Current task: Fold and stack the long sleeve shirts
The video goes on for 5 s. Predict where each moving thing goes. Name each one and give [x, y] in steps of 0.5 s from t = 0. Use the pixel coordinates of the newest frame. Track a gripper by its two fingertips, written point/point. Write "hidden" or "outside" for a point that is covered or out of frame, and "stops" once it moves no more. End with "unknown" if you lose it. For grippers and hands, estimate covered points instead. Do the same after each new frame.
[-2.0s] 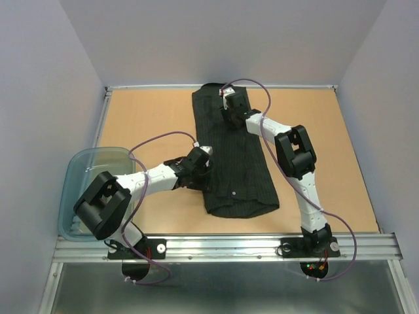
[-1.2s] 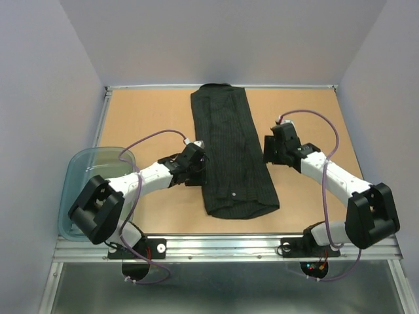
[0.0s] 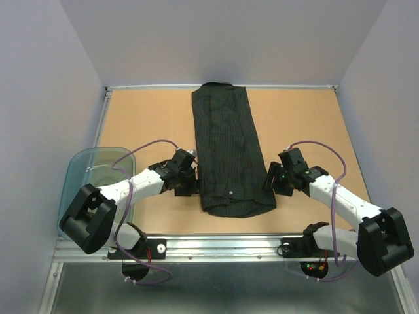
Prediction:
dark pinstriped long sleeve shirt: [230, 154] [230, 155] [230, 156] [229, 158] [228, 155] [225, 136] [225, 129] [225, 123] stops
robot's left gripper: [191, 194]/[206, 192] [201, 204]/[214, 203] [207, 209]/[214, 208] [205, 213]/[205, 213] [206, 203]/[206, 203] [203, 163]/[203, 163] [199, 143]/[199, 143] [199, 133]/[199, 133] [199, 122]/[199, 122] [197, 123]/[199, 123] [190, 112]/[205, 110]
robot's right gripper: [264, 187]/[275, 191] [265, 193]/[276, 197] [266, 196]/[271, 198] [268, 200]/[268, 200] [265, 178]/[265, 178] [254, 146]/[254, 146] [252, 125]/[252, 125] [249, 117]/[249, 117] [249, 111]/[249, 111] [247, 111]/[250, 111] [245, 99]/[261, 102]

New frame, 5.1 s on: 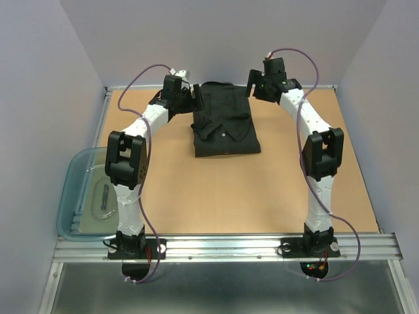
robot's left gripper: [189, 109]/[204, 106] [188, 118]/[204, 116] [193, 143]/[207, 140] [195, 148]/[209, 145] [196, 149]/[209, 145] [196, 149]/[209, 146] [191, 143]/[207, 142] [196, 128]/[210, 133] [199, 134]/[210, 141] [202, 136]/[207, 140] [207, 115]/[207, 115]
robot's right gripper: [247, 94]/[263, 97] [246, 112]/[259, 117] [239, 120]/[249, 126] [236, 125]/[244, 132] [235, 126]/[235, 126] [226, 100]/[230, 104] [232, 103]/[242, 109] [244, 126]/[255, 130] [246, 133]/[258, 136] [246, 136]/[258, 139] [247, 137]/[258, 141]

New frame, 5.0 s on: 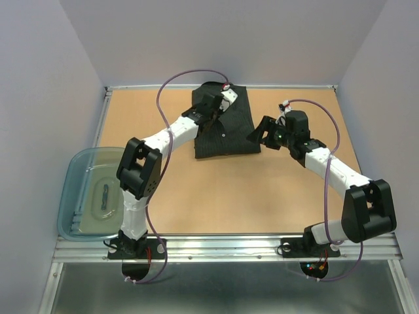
dark pinstriped long sleeve shirt: [225, 120] [225, 120] [225, 120] [225, 120] [228, 132] [232, 149] [232, 156] stops
robot's left gripper: [207, 114]/[207, 114] [213, 106]/[220, 115] [201, 88]/[221, 94] [179, 116]/[197, 116] [188, 133]/[204, 131] [196, 167]/[211, 164] [193, 176]/[209, 173] [192, 162]/[207, 161] [197, 161]/[209, 161] [204, 155]/[204, 155] [208, 145]/[208, 145]
robot's right gripper: [247, 137]/[258, 141] [247, 138]/[259, 141] [248, 120]/[258, 121] [241, 109]/[249, 110] [242, 126]/[250, 127] [246, 158]/[254, 160] [251, 158]/[260, 160] [249, 148]/[258, 149] [248, 152]/[255, 153] [251, 151]/[251, 151] [256, 146]/[256, 146]

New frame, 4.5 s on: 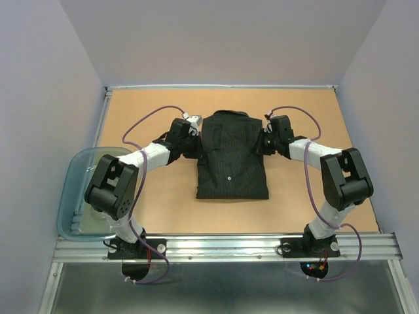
robot's left gripper: [205, 154]/[205, 154] [208, 145]/[208, 145] [203, 142]/[212, 145] [198, 131]/[216, 134] [219, 167]/[228, 169] [218, 162]/[234, 164] [209, 170]/[220, 170] [209, 175]/[216, 174] [202, 166]/[214, 163] [207, 176]/[208, 176] [206, 178]/[206, 178]
robot's right gripper: [251, 151]/[251, 151] [257, 147]/[257, 147] [258, 154]/[262, 155] [250, 142]/[260, 145] [237, 149]/[243, 152] [247, 147]/[253, 151] [224, 159]/[228, 161] [232, 186]/[236, 189] [236, 165]/[239, 167] [213, 157]/[217, 160] [232, 150]/[235, 153]

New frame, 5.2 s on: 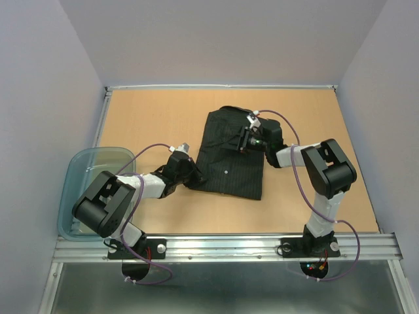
dark pinstriped long sleeve shirt: [232, 154] [230, 154] [250, 141] [258, 136] [258, 136] [252, 139] [246, 143] [242, 147] [237, 151] stops
robot's left gripper: [206, 179]/[206, 179] [205, 179]/[205, 179] [202, 182]/[202, 182] [197, 174]/[206, 170] [210, 145]/[223, 141] [214, 150]/[217, 150] [200, 174]/[200, 174] [196, 171]/[201, 169] [208, 183]/[208, 183] [203, 179]/[203, 179] [221, 145]/[221, 145]
robot's right gripper: [221, 147]/[224, 149] [196, 156]/[200, 158] [215, 132]/[218, 135] [226, 126]/[231, 129] [240, 132]/[246, 135] [247, 159]/[252, 162] [242, 155]/[248, 157] [213, 164]/[219, 165] [217, 172]/[222, 175] [228, 160]/[232, 163] [247, 140]/[252, 143]

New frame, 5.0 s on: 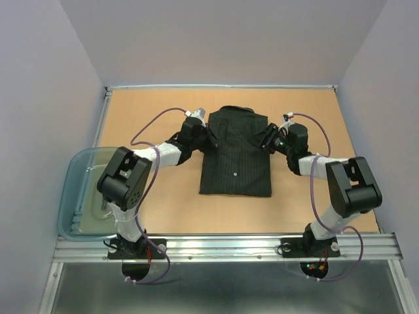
dark pinstriped long sleeve shirt: [236, 152] [237, 151] [237, 151] [239, 148] [235, 149] [231, 163] stops
robot's left gripper: [221, 144]/[221, 144] [218, 147]/[218, 146] [214, 168]/[222, 165] [210, 169]/[218, 166] [201, 166]/[214, 163] [190, 138]/[204, 135] [168, 149]/[184, 141] [174, 187]/[189, 178] [172, 188]/[186, 177] [174, 188]/[187, 177] [182, 179]/[192, 166]
robot's right gripper: [247, 139]/[251, 142] [254, 146]/[258, 149] [251, 173]/[254, 176] [257, 174]/[262, 177] [252, 185]/[258, 185] [208, 203]/[215, 200] [204, 174]/[222, 167] [206, 196]/[221, 183] [200, 208]/[210, 196] [205, 198]/[205, 198] [205, 194]/[205, 194]

